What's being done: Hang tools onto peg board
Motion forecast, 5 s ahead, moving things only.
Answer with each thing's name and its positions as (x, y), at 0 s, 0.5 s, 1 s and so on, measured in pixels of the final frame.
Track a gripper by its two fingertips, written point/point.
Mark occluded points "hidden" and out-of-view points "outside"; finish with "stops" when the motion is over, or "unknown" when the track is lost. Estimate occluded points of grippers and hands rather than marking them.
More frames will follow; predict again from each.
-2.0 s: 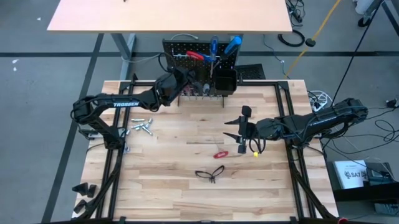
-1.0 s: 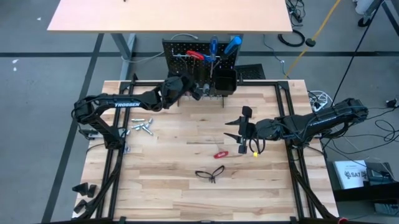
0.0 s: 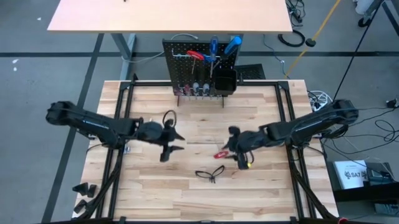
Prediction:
red T-handle hex key: (220, 153) (220, 153) (220, 153) (220, 153) (218, 153) (215, 151) (216, 140) (213, 134) (208, 135) (205, 136) (204, 131)
robot's left gripper: (185, 139)/(184, 148) (191, 142)/(190, 151) (191, 142)/(190, 151) (190, 143)/(189, 152) (190, 143)/(189, 152) (192, 145)/(190, 154) (196, 131)/(196, 142) (201, 130)/(201, 140) (201, 130)/(201, 141) (201, 135)/(201, 137) (201, 133)/(201, 134)
robot's right gripper: (224, 158)/(222, 150) (221, 152)/(216, 149) (221, 147)/(215, 146) (222, 148)/(218, 147) (224, 149)/(224, 149) (211, 154)/(211, 154) (213, 133)/(213, 133) (210, 134)/(210, 134) (201, 136)/(201, 136) (201, 136)/(201, 136) (202, 134)/(202, 129)

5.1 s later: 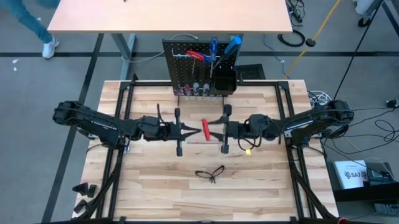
red T-handle hex key: (204, 130) (193, 85) (186, 65) (185, 60) (189, 58) (190, 60) (190, 62) (188, 58) stops
robot's left gripper: (201, 130)/(201, 130) (191, 91)/(191, 91) (186, 74)/(186, 74) (187, 71)/(187, 71) (190, 69)/(190, 69) (191, 72)/(191, 72) (190, 72)/(190, 72) (188, 69)/(188, 69) stops
robot's right gripper: (203, 130)/(204, 123) (215, 126)/(217, 115) stops

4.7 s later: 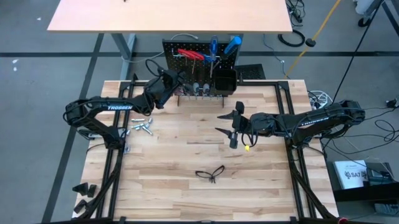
coiled black cable: (210, 174) (210, 174) (210, 174) (210, 174) (210, 174) (210, 174) (211, 172) (213, 157) (215, 129) (204, 104) (184, 84)
robot's left gripper: (187, 67)/(187, 67) (186, 69)/(188, 70) (181, 73)/(187, 79) (181, 122)/(182, 130) (190, 153)/(187, 162) (197, 150)/(195, 158) (197, 150)/(195, 159) (197, 150)/(195, 158) (193, 132)/(193, 141) (183, 113)/(185, 122) (175, 106)/(179, 113)
robot's right gripper: (215, 127)/(217, 118) (215, 127)/(217, 118) (216, 128)/(218, 118) (212, 136)/(213, 126) (217, 157)/(219, 149) (220, 168)/(221, 160) (222, 171)/(221, 164) (221, 159)/(221, 159) (222, 128)/(222, 128) (207, 110)/(207, 109) (190, 85)/(190, 85)

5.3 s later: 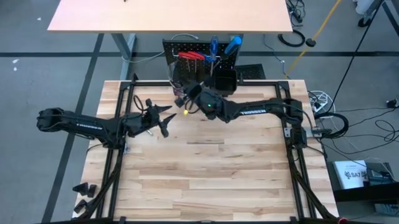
robot's right gripper: (183, 78)/(183, 78) (180, 74)/(180, 74) (181, 75)/(181, 75) (184, 73)/(184, 73) (186, 69)/(186, 69) (184, 70)/(184, 70) (186, 68)/(186, 68) (186, 71)/(187, 70) (184, 71)/(188, 69) (177, 76)/(187, 71) (179, 78)/(189, 72)

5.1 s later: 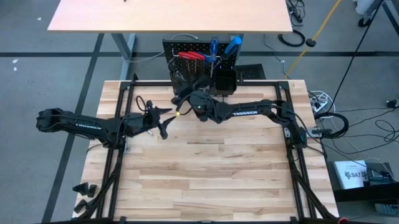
robot's left gripper: (172, 109)/(176, 116) (172, 110)/(176, 117) (176, 116)/(178, 124) (178, 116)/(178, 125) (179, 113)/(179, 122) (185, 126)/(183, 134) (175, 139)/(177, 146) (151, 121)/(157, 125) (149, 115)/(155, 118) (151, 120)/(157, 123) (157, 121)/(162, 124)
robot's right gripper: (179, 80)/(188, 74) (188, 97)/(193, 89) (225, 115)/(227, 111) (228, 136)/(228, 131) (228, 130)/(228, 125) (228, 128)/(228, 117) (222, 132)/(222, 120) (213, 132)/(213, 121) (213, 127)/(213, 116) stops

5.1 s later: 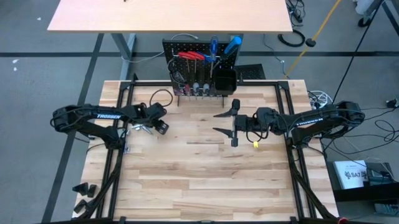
small silver bolt: hidden hidden hidden hidden hidden hidden (179, 133) (185, 139) (188, 148) (190, 152) (190, 154)
robot's left gripper: (158, 121)/(162, 125) (159, 109)/(163, 113) (148, 102)/(153, 105) (150, 109)/(154, 113) (151, 112)/(154, 116) (153, 115)/(154, 117) (169, 129)/(169, 131) (185, 140)/(184, 142) (189, 153)/(188, 156) stops
robot's right gripper: (213, 127)/(213, 116) (212, 126)/(213, 115) (212, 126)/(213, 115) (212, 126)/(213, 115) (212, 126)/(213, 115) (212, 126)/(213, 115) (215, 142)/(212, 131) (200, 154)/(196, 144) (190, 159)/(186, 150) (190, 159)/(187, 153) (188, 154)/(187, 152)

